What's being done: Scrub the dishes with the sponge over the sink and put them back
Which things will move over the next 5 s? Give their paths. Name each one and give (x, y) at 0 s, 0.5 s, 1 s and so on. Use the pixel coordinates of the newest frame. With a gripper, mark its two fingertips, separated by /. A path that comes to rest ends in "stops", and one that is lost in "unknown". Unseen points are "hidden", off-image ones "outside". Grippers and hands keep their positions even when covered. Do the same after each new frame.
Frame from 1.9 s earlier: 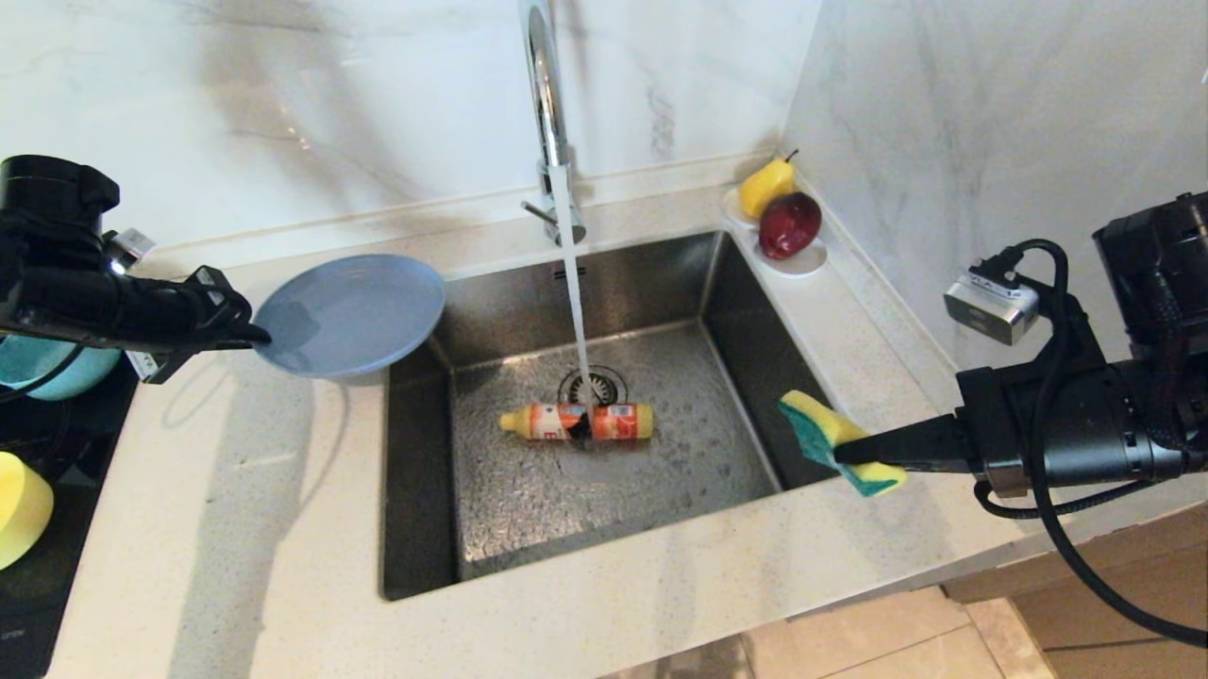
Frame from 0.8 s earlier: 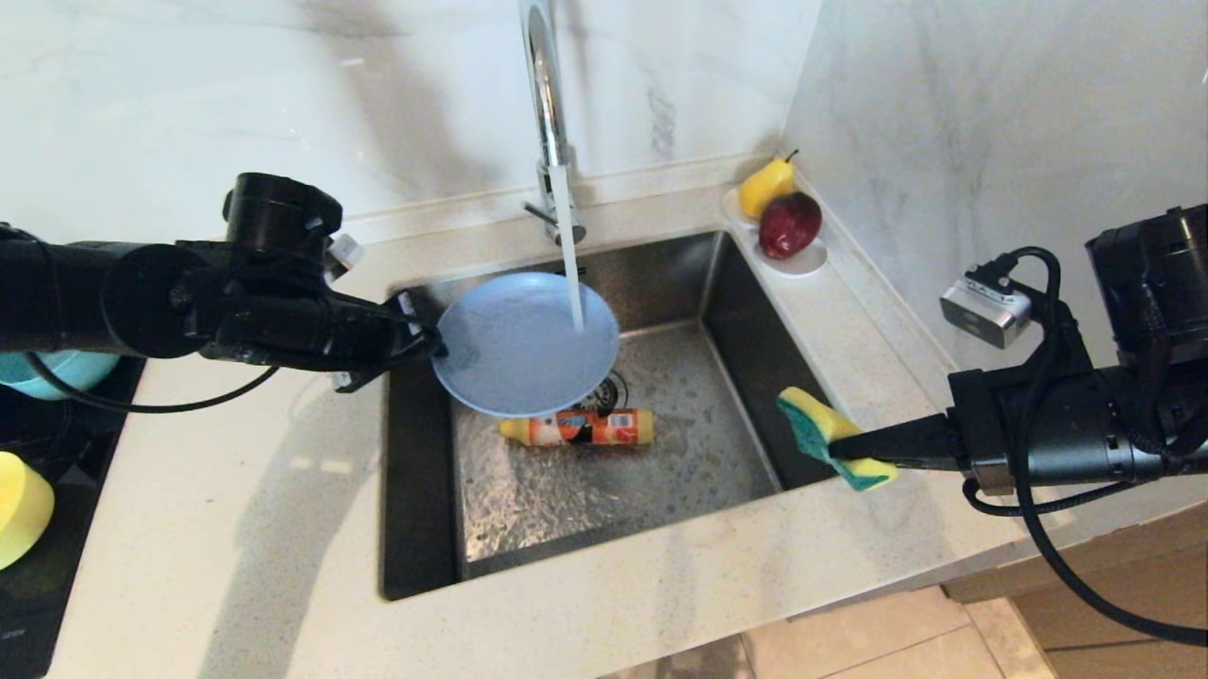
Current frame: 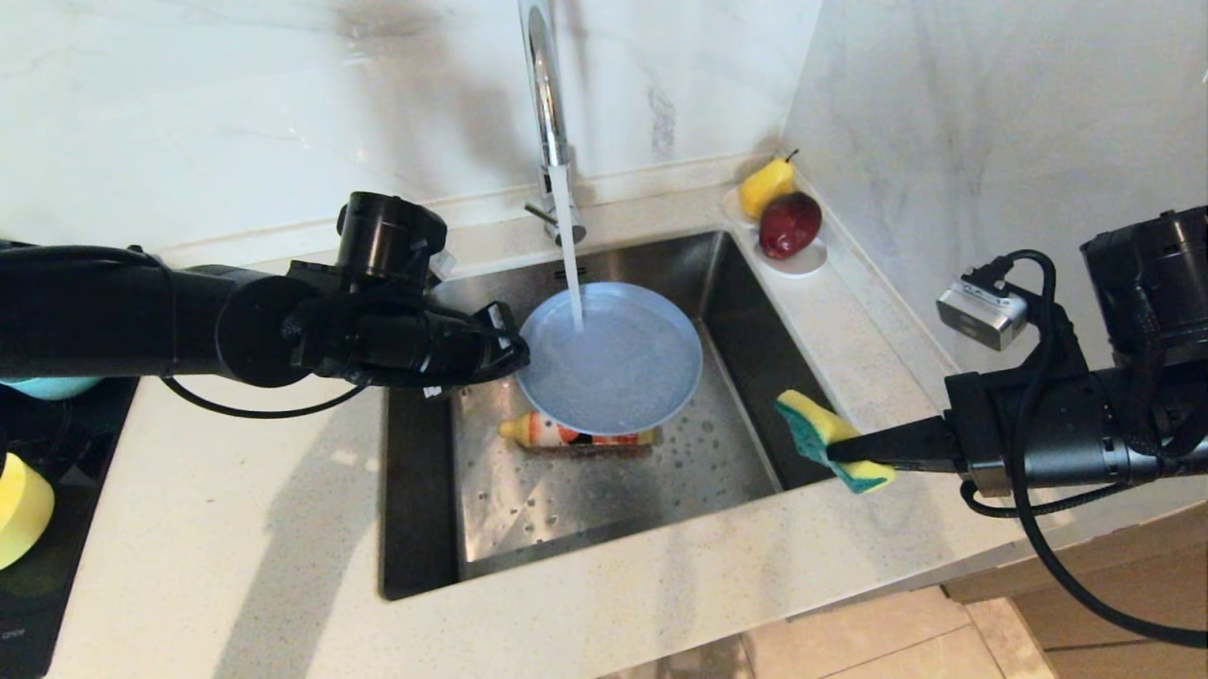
blue plate: (608, 358) (569, 362) (527, 361) (458, 321) (426, 270) (433, 316) (465, 394) (523, 423) (559, 393) (590, 388) (619, 391)
yellow and green sponge: (832, 441) (836, 453) (841, 464) (847, 462) (841, 465) (838, 462) (829, 450) (783, 448) (698, 462) (642, 478) (608, 481)
robot's left gripper: (519, 360)/(520, 359) (507, 382)/(508, 382) (431, 362)/(432, 361) (359, 316)/(360, 316) (305, 244)/(306, 243) (287, 248)/(288, 248) (355, 359)/(356, 359) (414, 367)/(415, 368) (454, 342)/(455, 343) (482, 336)/(484, 336) (510, 341)/(511, 341)
robot's right gripper: (827, 459)/(828, 460) (828, 466)/(829, 467) (836, 483)/(837, 483) (843, 482)/(844, 483) (836, 486)/(837, 487) (831, 490)/(832, 491) (830, 462)/(831, 463) (782, 484)/(782, 484) (686, 487)/(687, 487) (615, 505)/(616, 505) (586, 504)/(588, 505)

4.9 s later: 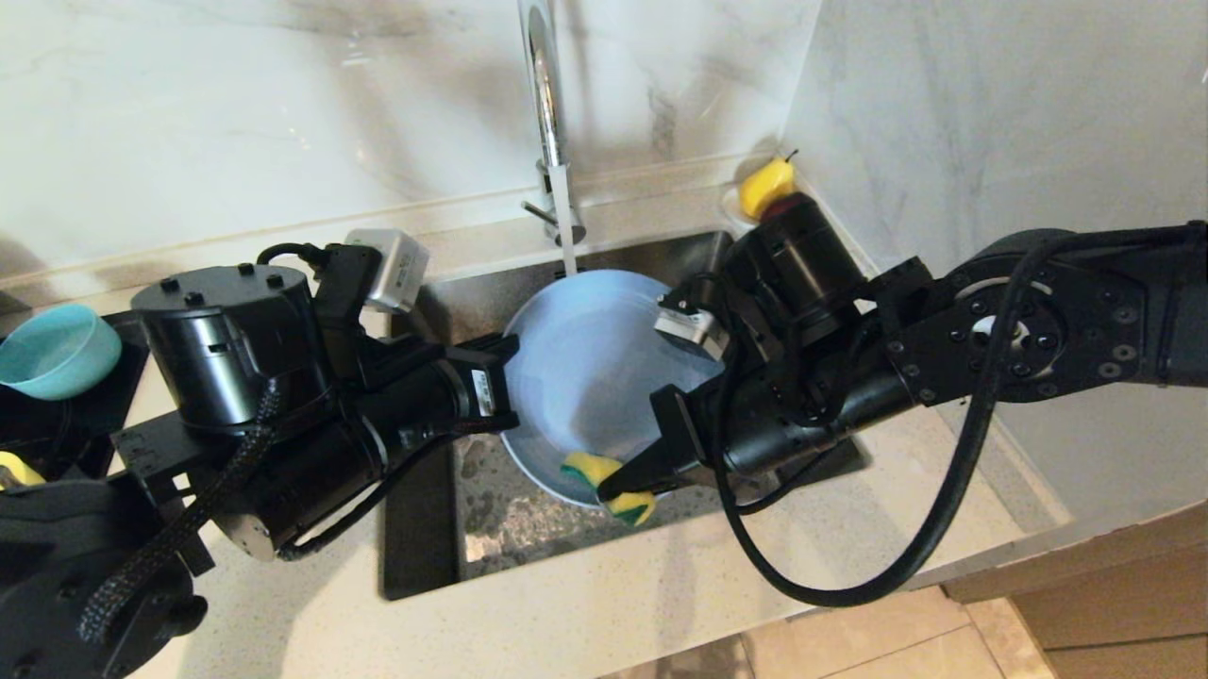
blue plate: (617, 389) (628, 409) (617, 431) (609, 409) (615, 401) (620, 415) (621, 428) (617, 399) (598, 387) (567, 380) (578, 365)
yellow and green sponge: (610, 485) (601, 457) (619, 413) (653, 407) (634, 425) (623, 413) (638, 390) (674, 421) (706, 415) (780, 338) (810, 348)
robot's left gripper: (506, 340)/(508, 340) (516, 358)/(517, 358) (509, 375)/(510, 375) (500, 356)/(502, 356) (501, 333)/(502, 333) (517, 363)/(518, 363) (514, 370)/(515, 371) (501, 345)/(503, 345) (491, 352)/(492, 352) (469, 371)/(470, 371) (509, 373)/(510, 372)
robot's right gripper: (589, 507)/(591, 507) (584, 463)/(586, 463) (607, 413)/(608, 414) (650, 401)/(651, 402) (638, 437)/(640, 438) (595, 414)/(597, 415) (631, 384)/(633, 385) (669, 434)/(670, 435) (686, 436)/(688, 437) (787, 349)/(788, 350) (827, 367)/(828, 368)

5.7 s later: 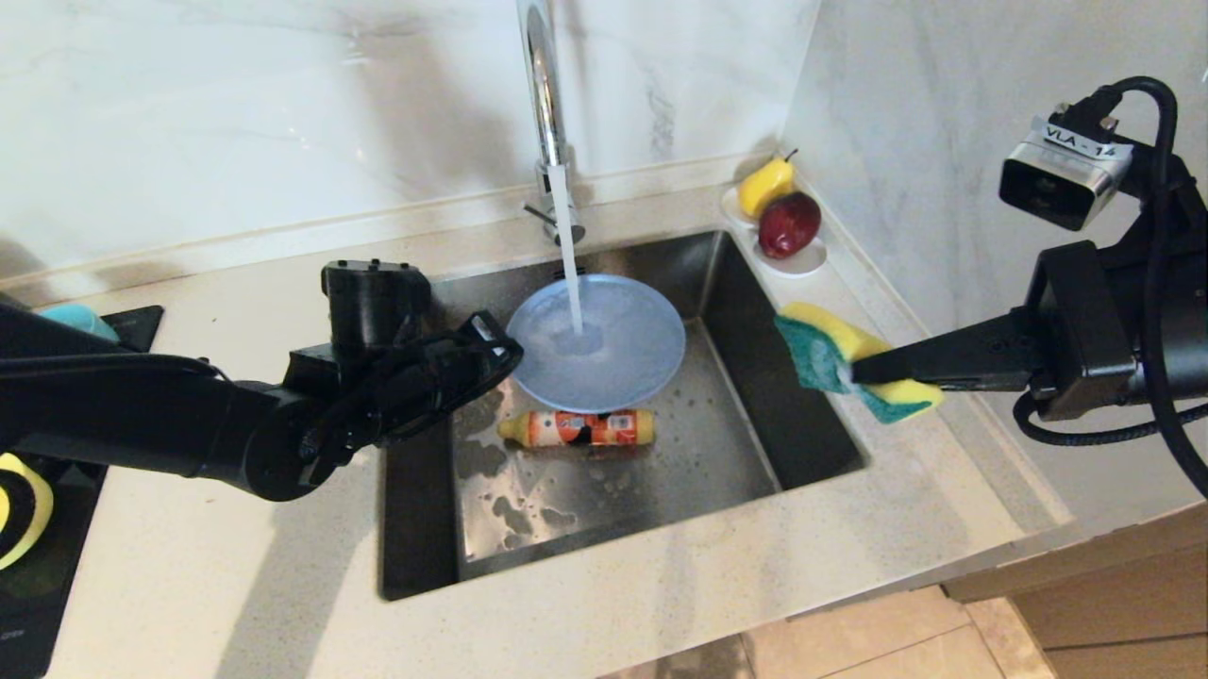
blue plate: (595, 343) (554, 322) (496, 331) (410, 315) (413, 306) (393, 289) (328, 302) (236, 333) (202, 363) (204, 378) (206, 386)
yellow and green sponge: (853, 364) (854, 377) (865, 395) (866, 411) (859, 417) (861, 425) (861, 443) (851, 450) stops
robot's left gripper: (508, 347)/(508, 347) (466, 316)/(467, 316) (406, 313)/(407, 313) (313, 300)/(315, 300) (320, 267)/(321, 267) (285, 250)/(287, 250) (234, 292)/(236, 291) (119, 352)/(120, 351) (76, 399)/(78, 398) (98, 425)/(99, 424) (55, 429)/(112, 386)
robot's right gripper: (850, 380)/(850, 381) (851, 397)/(851, 398) (866, 412)/(867, 413) (866, 434)/(867, 435) (855, 437)/(856, 437) (858, 445)/(859, 445) (861, 465)/(862, 466) (847, 465)/(848, 465) stops

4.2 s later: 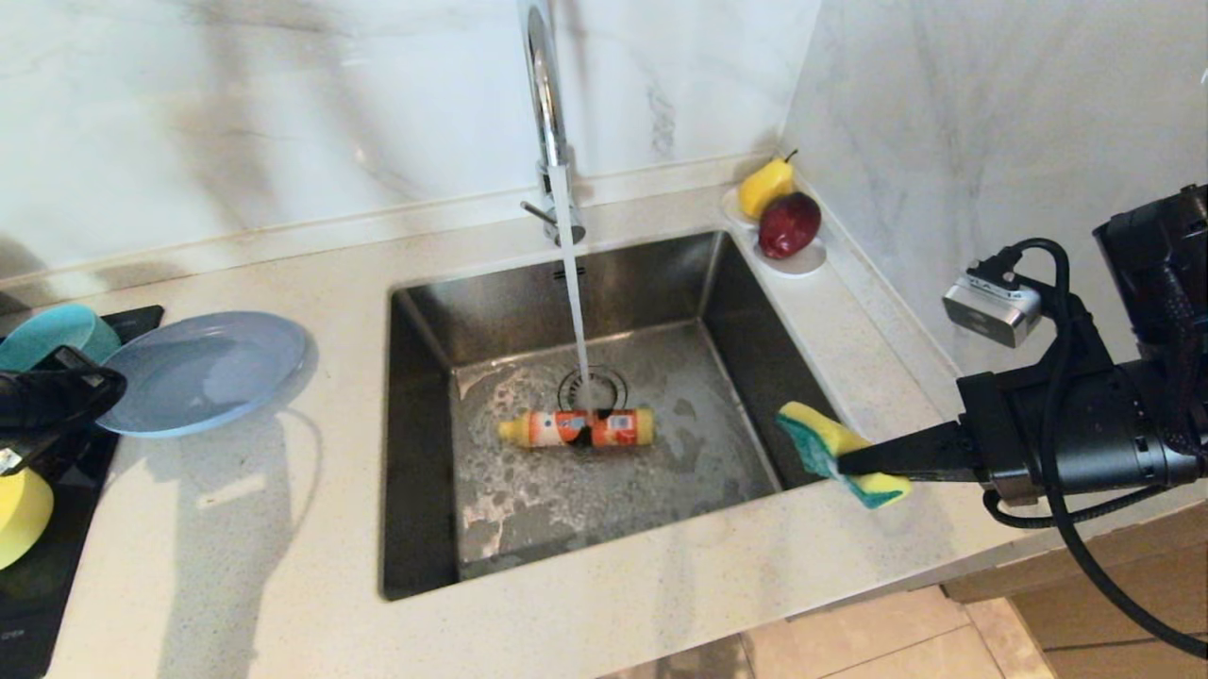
yellow and green sponge: (840, 455) (847, 454) (854, 453) (877, 456) (894, 461) (897, 467) (899, 481) (911, 488) (930, 497) (956, 515) (951, 505)
robot's left gripper: (89, 410)/(90, 409) (82, 433)/(108, 412) (59, 382)/(114, 341) (232, 312)/(233, 312) (254, 318)/(256, 318) (110, 342)/(112, 342) outside outside outside stops
robot's right gripper: (836, 473)/(837, 474) (837, 473)/(838, 473) (849, 472)/(850, 473) (875, 472)/(877, 472) (893, 480)/(894, 481) (891, 485)/(892, 486) (896, 498)/(897, 499) (908, 504)/(909, 505) (921, 507)/(923, 507) (950, 528)/(952, 528) (954, 542)/(955, 541)

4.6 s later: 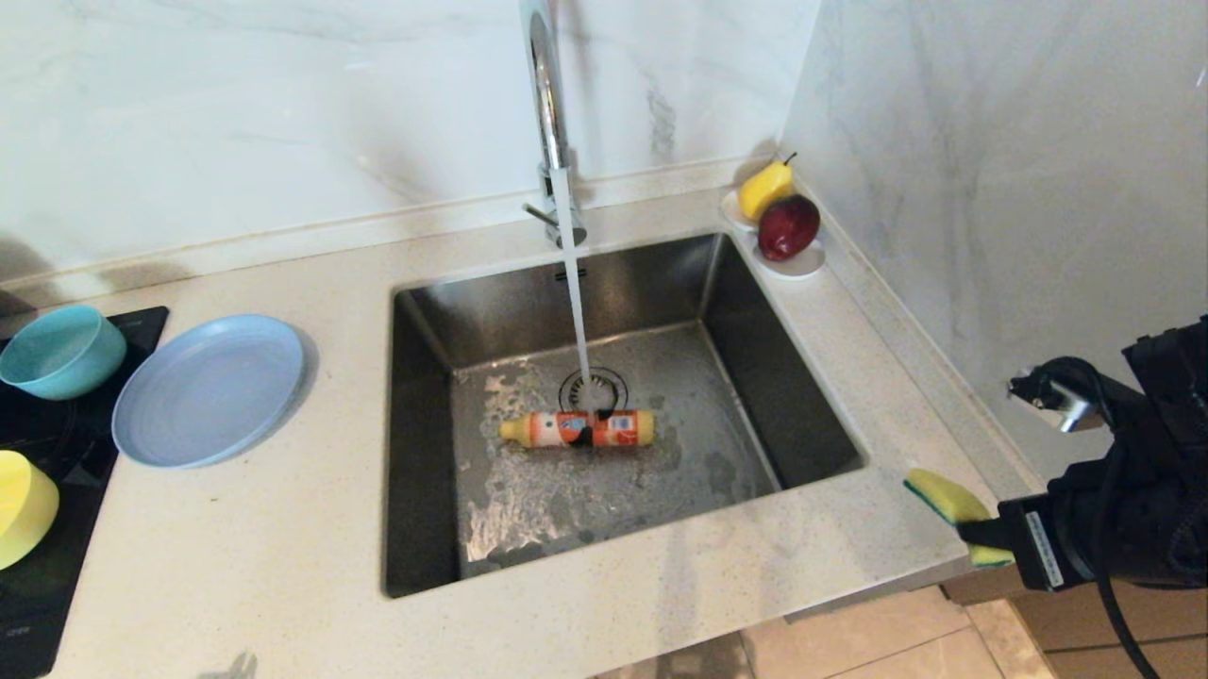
yellow and green sponge: (961, 519) (948, 501) (936, 484) (925, 466) (924, 448) (923, 429) (918, 423) (911, 425) (903, 426) (897, 421) (895, 419)
robot's right gripper: (956, 535)/(958, 534) (953, 545)/(955, 545) (947, 530)/(948, 529) (911, 487)/(912, 486) (894, 454)/(896, 454) (886, 460)/(921, 441) (870, 461)/(933, 426) (848, 470)/(920, 432) (837, 473)/(913, 435) (829, 464)/(908, 429) (828, 443)/(913, 419)

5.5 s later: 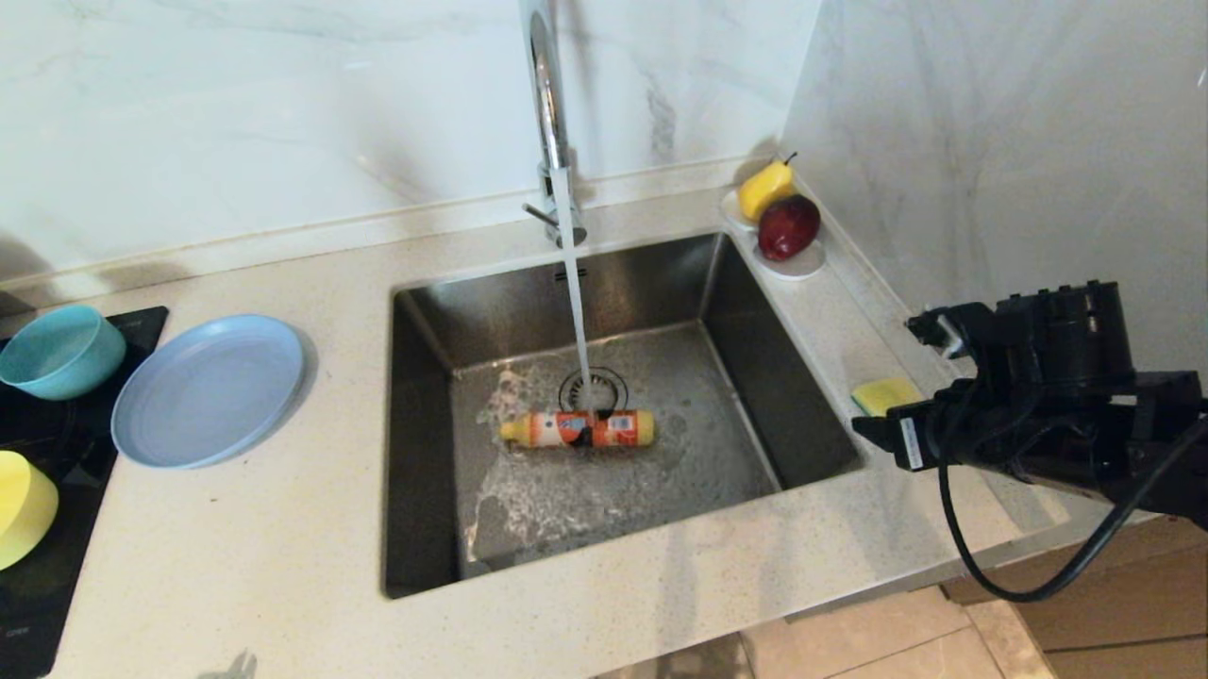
robot's right gripper: (848, 426)/(916, 411) (919, 370)/(921, 369) (1041, 360)/(1044, 359) (1133, 400)/(1136, 399) (1163, 437)/(1166, 436) outside outside outside stops

